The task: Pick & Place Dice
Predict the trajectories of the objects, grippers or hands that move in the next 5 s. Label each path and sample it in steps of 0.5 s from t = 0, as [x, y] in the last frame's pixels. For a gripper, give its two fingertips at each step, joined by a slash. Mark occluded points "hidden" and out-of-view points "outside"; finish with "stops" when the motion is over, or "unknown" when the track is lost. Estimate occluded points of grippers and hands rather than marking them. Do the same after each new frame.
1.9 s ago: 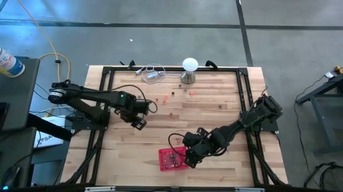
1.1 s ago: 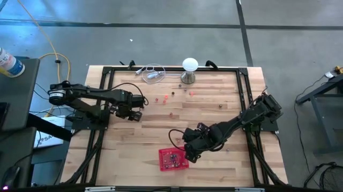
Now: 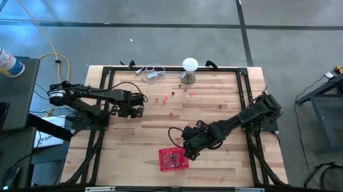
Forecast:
small pale die: [129, 117] [129, 117] hidden hidden hidden hidden hidden hidden hidden [175, 159] [175, 159]
robot's left gripper: [128, 117]/[132, 118] [128, 118]/[132, 118] [130, 118]/[131, 118] [155, 131]/[155, 132] [165, 156]/[165, 158] [172, 156]/[171, 161] [175, 154]/[174, 159] [178, 150]/[178, 156] [177, 153]/[177, 158] [174, 134]/[175, 138] [174, 134]/[172, 138]
robot's right gripper: [187, 144]/[190, 137] [187, 144]/[190, 137] [187, 144]/[190, 137] [188, 144]/[191, 137] [187, 147]/[191, 140] [190, 153]/[193, 145] [185, 155]/[187, 146] [177, 161]/[178, 153] [178, 158]/[179, 150] [186, 152]/[189, 145] [188, 148]/[191, 141]

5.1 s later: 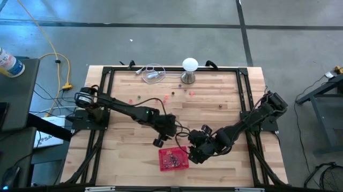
translucent pinkish die: [178, 143] [178, 143] [178, 143] [178, 143] [178, 143] [178, 143] [178, 142] [178, 139] [177, 135] hidden hidden
robot's left gripper: [174, 134]/[172, 139] [177, 130]/[174, 134] [179, 135]/[176, 139] [179, 137]/[176, 140] [179, 139]/[175, 142] [180, 141]/[176, 143] [179, 143]/[176, 145] [179, 143]/[177, 144] [178, 135]/[177, 136] [174, 127]/[174, 129] [170, 144]/[169, 146]
robot's right gripper: [189, 147]/[192, 140] [194, 144]/[199, 138] [196, 141]/[201, 136] [196, 140]/[201, 134] [195, 139]/[199, 134] [194, 139]/[199, 133] [193, 137]/[198, 131] [194, 136]/[199, 131] [193, 136]/[198, 131] [192, 136]/[197, 131] [194, 143]/[198, 136]

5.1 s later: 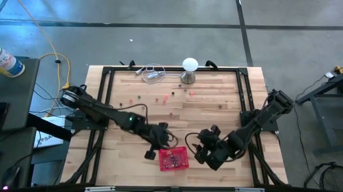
robot's left gripper: [169, 147]/[168, 149] [174, 159]/[173, 165] [176, 158]/[175, 164] [181, 151]/[181, 158] [181, 153]/[181, 160] [176, 155]/[176, 161] [156, 142]/[158, 148] [149, 138]/[152, 142] [147, 136]/[149, 141] [149, 131]/[151, 136] [149, 131]/[151, 136]
robot's right gripper: [193, 144]/[197, 138] [188, 153]/[192, 145] [187, 155]/[190, 148] [181, 152]/[184, 144] [178, 158]/[180, 151] [196, 156]/[199, 149] [224, 153]/[227, 145] [233, 147]/[234, 141] [233, 140]/[237, 138] [226, 149]/[230, 145] [226, 153]/[231, 147]

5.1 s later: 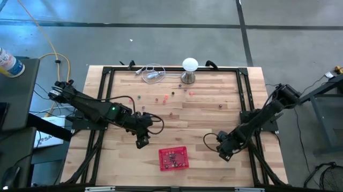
robot's left gripper: [149, 132]/[150, 137] [143, 132]/[144, 138] [134, 139]/[134, 144] [134, 143]/[135, 149] [136, 143]/[137, 149] [137, 144]/[138, 150] [138, 144]/[139, 150] [139, 143]/[140, 149] [126, 124]/[130, 128] [126, 105]/[130, 109] [119, 107]/[123, 109]
robot's right gripper: [227, 153]/[231, 146] [228, 153]/[231, 146] [229, 149]/[229, 148] [210, 143]/[210, 142] [187, 151]/[187, 149] [185, 159]/[184, 156] [183, 162]/[180, 157] [181, 159]/[178, 153] [192, 153]/[192, 147] [195, 154]/[195, 148] [197, 152]/[197, 146]

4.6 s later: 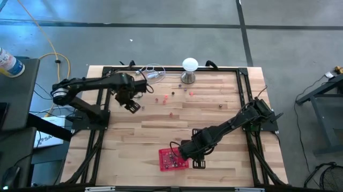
robot's left gripper: [123, 104]/[127, 108] [119, 106]/[123, 109] [118, 101]/[122, 104] [118, 101]/[122, 104] [120, 102]/[124, 104] [117, 104]/[122, 106] [120, 103]/[124, 104] [121, 105]/[126, 107] [121, 106]/[125, 107] [123, 106]/[124, 107] [135, 119]/[136, 119]
robot's right gripper: [195, 155]/[195, 149] [197, 151]/[197, 145] [196, 148]/[196, 142] stops

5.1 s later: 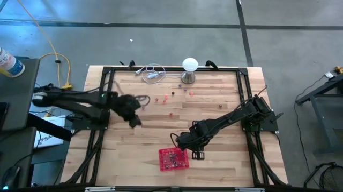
robot's left gripper: [141, 123]/[141, 124] [159, 143]/[159, 144] [166, 142]/[166, 144] [165, 161]/[165, 163] [170, 159]/[169, 166] [174, 149]/[173, 156] [175, 154]/[174, 161] [172, 155]/[172, 162] [154, 136]/[156, 141] [142, 119]/[143, 123] [134, 107]/[136, 111]
robot's right gripper: [196, 146]/[196, 140] [199, 152]/[200, 146] [205, 162]/[206, 156] [206, 163]/[207, 156] [203, 163]/[204, 157] [195, 164]/[194, 158] [183, 170]/[181, 167] [182, 167]/[181, 165] [196, 162]/[195, 159] [199, 157]/[199, 154] [199, 154]/[199, 151]

